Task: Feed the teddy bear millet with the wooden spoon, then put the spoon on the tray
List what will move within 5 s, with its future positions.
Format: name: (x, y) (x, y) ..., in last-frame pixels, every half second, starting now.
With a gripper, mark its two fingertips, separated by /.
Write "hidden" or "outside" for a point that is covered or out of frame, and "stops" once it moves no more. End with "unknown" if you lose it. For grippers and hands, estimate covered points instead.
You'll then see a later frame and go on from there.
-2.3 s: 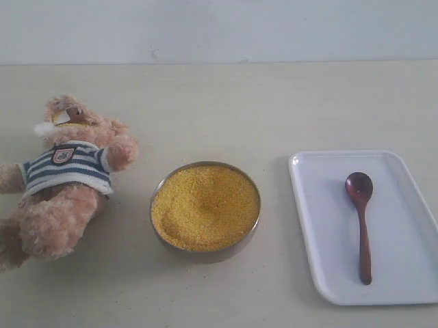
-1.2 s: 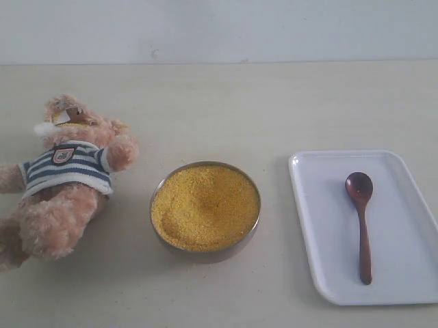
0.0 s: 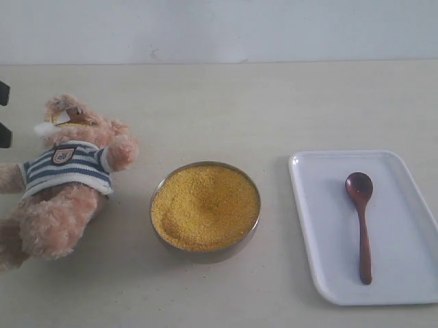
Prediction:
teddy bear in striped shirt: (63, 179) (65, 179) (68, 179) (70, 177) (72, 170) (77, 198) (62, 165) (57, 156) stops
left gripper: (10, 139)/(8, 95) (40, 151)/(37, 116) (69, 163)/(65, 137) (87, 174)/(83, 154) (63, 180)/(61, 152) (45, 219)/(41, 181) (37, 185)/(32, 151) (34, 175)/(30, 144) stops

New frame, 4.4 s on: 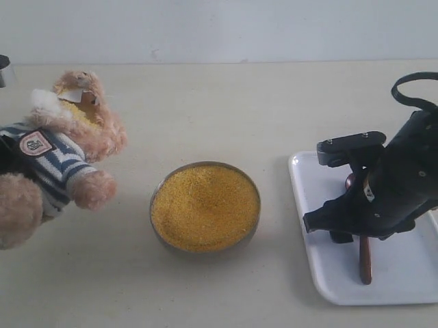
dark wooden spoon: (362, 225) (364, 223) (366, 220) (333, 206) (249, 176) (232, 162) (245, 178) (245, 200) (244, 210) (242, 212) (241, 212)
right gripper: (340, 241)/(378, 234) (351, 237)/(378, 231) (362, 233)/(378, 228) (336, 217)/(343, 211) (255, 183)/(257, 173) (235, 168)/(233, 158) (246, 183)/(243, 174) (248, 205)/(247, 195) (250, 216)/(250, 205) (250, 219)/(251, 207) (248, 219)/(250, 208)

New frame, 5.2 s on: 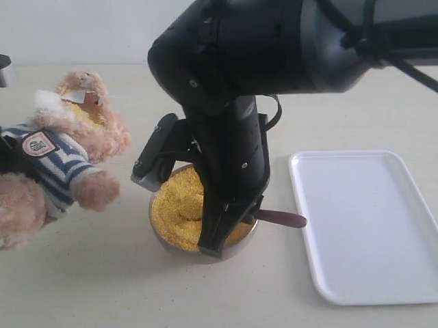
teddy bear in striped shirt: (58, 158) (58, 158) (63, 159) (65, 160) (68, 160) (70, 161) (73, 161) (75, 161) stops
dark wooden spoon: (241, 213) (244, 212) (244, 197) (224, 172) (204, 146) (184, 121) (154, 122) (127, 122) (111, 112) (105, 111) (101, 109)
left gripper: (37, 177)/(31, 146) (37, 177)/(31, 146) (44, 178)/(38, 148) (47, 179)/(41, 148) (50, 180)/(44, 149) (53, 180)/(47, 149) (58, 180)/(51, 149) (62, 180)/(55, 148) stops
right gripper: (248, 219)/(250, 208) (247, 218)/(252, 207) (248, 206)/(253, 195) (229, 182)/(235, 171) (210, 158)/(217, 147) (192, 134)/(198, 123) (160, 136)/(168, 125) (132, 135)/(139, 125) (113, 122)/(120, 113) (105, 119)/(111, 110) (100, 115)/(106, 107)

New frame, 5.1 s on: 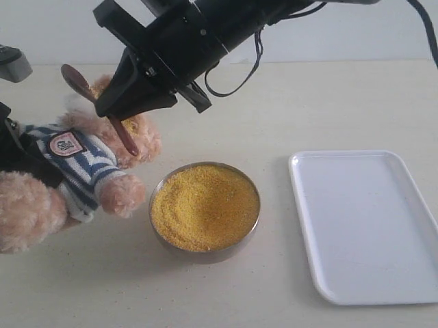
teddy bear in striped shirt: (77, 163) (76, 161) (72, 153) (67, 144) (65, 145) (65, 150) (67, 162) (65, 169) (56, 169) (51, 168) (51, 168)
dark wooden spoon: (101, 108) (149, 104) (283, 120) (367, 187) (367, 227) (361, 231) stops
left gripper: (62, 180)/(55, 149) (62, 177)/(55, 146) (59, 168)/(53, 138) (55, 156)/(50, 129) (57, 151)/(55, 127) (64, 148)/(65, 128) (75, 159)/(74, 136) (76, 142)/(68, 115) (65, 109)/(52, 82) outside outside
right gripper: (99, 114)/(105, 106) (152, 114)/(158, 105) (282, 127)/(291, 120) (365, 197)/(375, 192) (370, 225)/(374, 208) (369, 205)/(363, 166) (368, 199)/(357, 152) (368, 201)/(357, 154) (355, 200)/(352, 164) (332, 198)/(344, 180) outside

